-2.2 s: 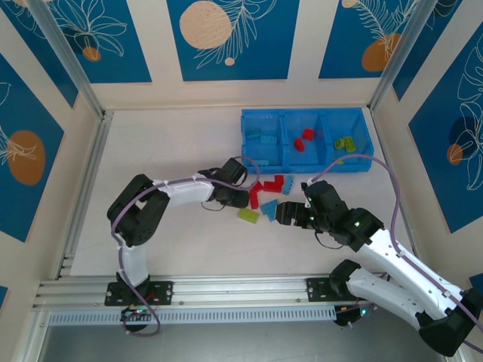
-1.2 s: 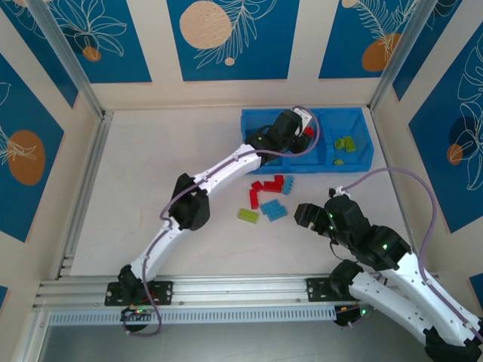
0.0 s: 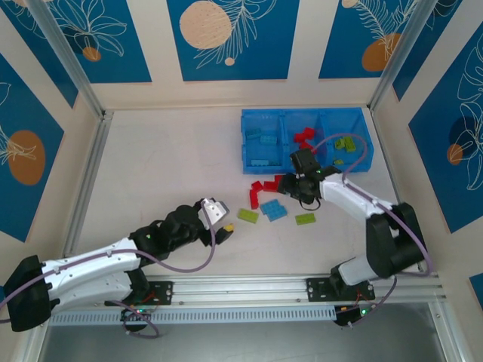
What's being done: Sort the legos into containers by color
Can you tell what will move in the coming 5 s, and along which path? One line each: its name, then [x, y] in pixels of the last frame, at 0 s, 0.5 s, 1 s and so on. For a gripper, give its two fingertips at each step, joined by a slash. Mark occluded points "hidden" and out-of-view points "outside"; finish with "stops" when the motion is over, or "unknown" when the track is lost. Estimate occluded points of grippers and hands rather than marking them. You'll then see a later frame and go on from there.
long green brick: [305, 219] [305, 219] [305, 219] [305, 219] [305, 219] [305, 219] [305, 219] [306, 219] [308, 220] [310, 221] [329, 178]
robot's left gripper: [217, 205]/[231, 223] [214, 198]/[233, 221] [213, 197]/[232, 220] [205, 194]/[227, 215] stops
robot's right gripper: [283, 189]/[299, 195] [285, 187]/[295, 191] [288, 185]/[294, 186] [256, 135]/[262, 136] [257, 132]/[270, 132] [293, 205]/[313, 212] [300, 212]/[317, 227] [300, 215]/[311, 226] [304, 215]/[317, 229] [307, 219]/[315, 225] [321, 188]/[327, 194]

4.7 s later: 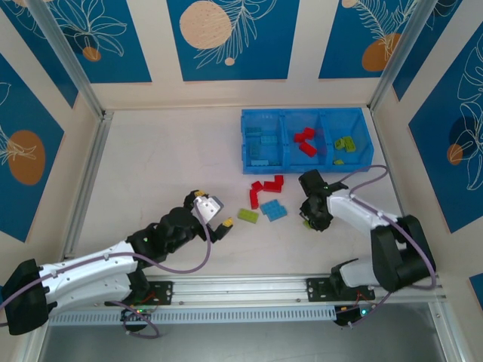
long green brick: [312, 221] [340, 149] [343, 158] [345, 158] stops
blue brick: [277, 213] [277, 213] [277, 213] [277, 213] [277, 213] [275, 215] [272, 216] [269, 186] [266, 155] [266, 149] [267, 149]
robot's right gripper: [309, 217]/[315, 223] [344, 149]/[350, 155] [349, 123]/[362, 137] [272, 189]/[292, 192] [264, 214]/[289, 209] [262, 215]/[281, 209] [266, 219]/[282, 215] [262, 166]/[280, 164] [251, 130]/[273, 129] [265, 156]/[290, 155] [258, 211]/[284, 205]

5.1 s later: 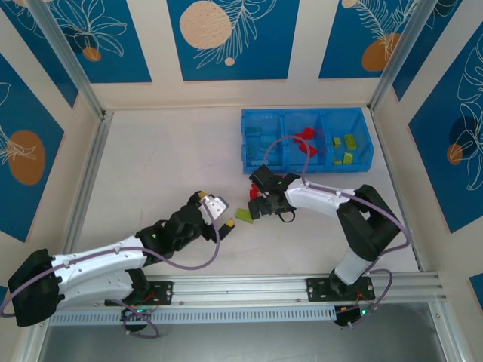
long red brick: [254, 199] [254, 199] [254, 199] [254, 199] hidden hidden hidden [300, 148] [299, 146] stops
robot's left gripper: [209, 197]/[230, 218] [210, 197]/[231, 219] [211, 197]/[231, 219] [209, 196]/[230, 218] [209, 196]/[230, 218] [209, 196]/[230, 218] [209, 196]/[230, 218] [210, 198]/[230, 220] [210, 198]/[230, 220] [203, 188]/[229, 203] [186, 196]/[212, 210]
robot's right gripper: [258, 212]/[282, 205] [264, 211]/[280, 208] [260, 167]/[276, 165] [252, 139]/[275, 139] [248, 198]/[271, 196] [251, 202]/[265, 202] [261, 196]/[267, 196] [303, 143]/[312, 147] [296, 157]/[314, 163] [248, 223]/[269, 216] [238, 216]/[246, 209]

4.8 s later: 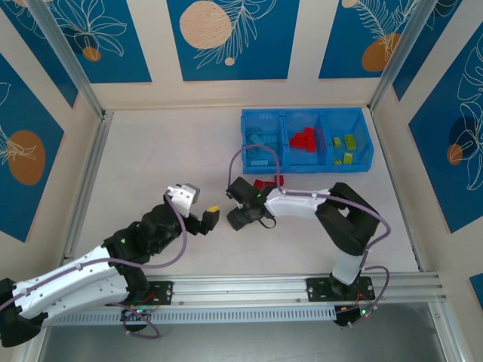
long green brick: hidden [275, 182] [310, 163] [345, 145] [346, 149] stops
small red brick: [258, 185] [258, 185] [258, 185] [258, 185] [258, 185] hidden hidden hidden hidden [315, 159] [315, 159]
robot's left gripper: [189, 192]/[215, 205] [205, 198]/[227, 217] [225, 194]/[246, 212] [218, 191]/[245, 198] [234, 189]/[255, 186] [246, 184]/[261, 183] [250, 187]/[258, 187] [258, 181]/[264, 182] [287, 131]/[293, 132] [298, 130]/[309, 134] [283, 158]/[297, 165]
robot's right gripper: [236, 220]/[252, 209] [256, 205]/[263, 202] [336, 136]/[343, 140] [345, 127]/[361, 143] [297, 167]/[315, 177] [287, 199]/[306, 204] [286, 200]/[306, 206] [290, 201]/[309, 207] [295, 202]/[316, 208] [298, 203]/[319, 210] [300, 204]/[321, 211]

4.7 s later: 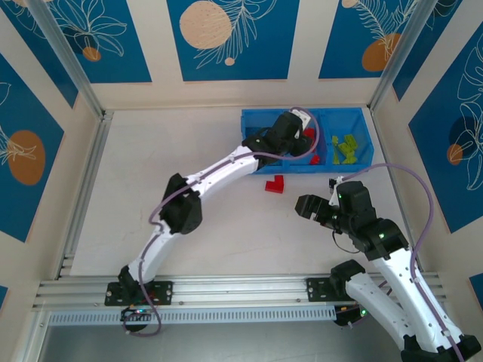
long red brick: [274, 187] hidden hidden hidden hidden hidden [299, 154] [302, 153] stops
robot's left gripper: [297, 135]/[309, 141] [272, 172]/[290, 180] [257, 182]/[281, 192] [265, 185]/[280, 191] [269, 187]/[284, 193] [301, 125]/[316, 133] [301, 125]/[318, 137] [255, 156]/[274, 179] [221, 203]/[237, 229] [219, 199]/[236, 224] [218, 197]/[236, 223]
robot's right gripper: [299, 203]/[319, 210] [301, 204]/[321, 212] [301, 205]/[321, 213] [301, 205]/[321, 213] [301, 206]/[321, 214] [302, 205]/[322, 213] [303, 206]/[323, 214] [286, 200]/[307, 205] [269, 182]/[291, 181] [275, 181]/[283, 181] [287, 181]/[294, 182]

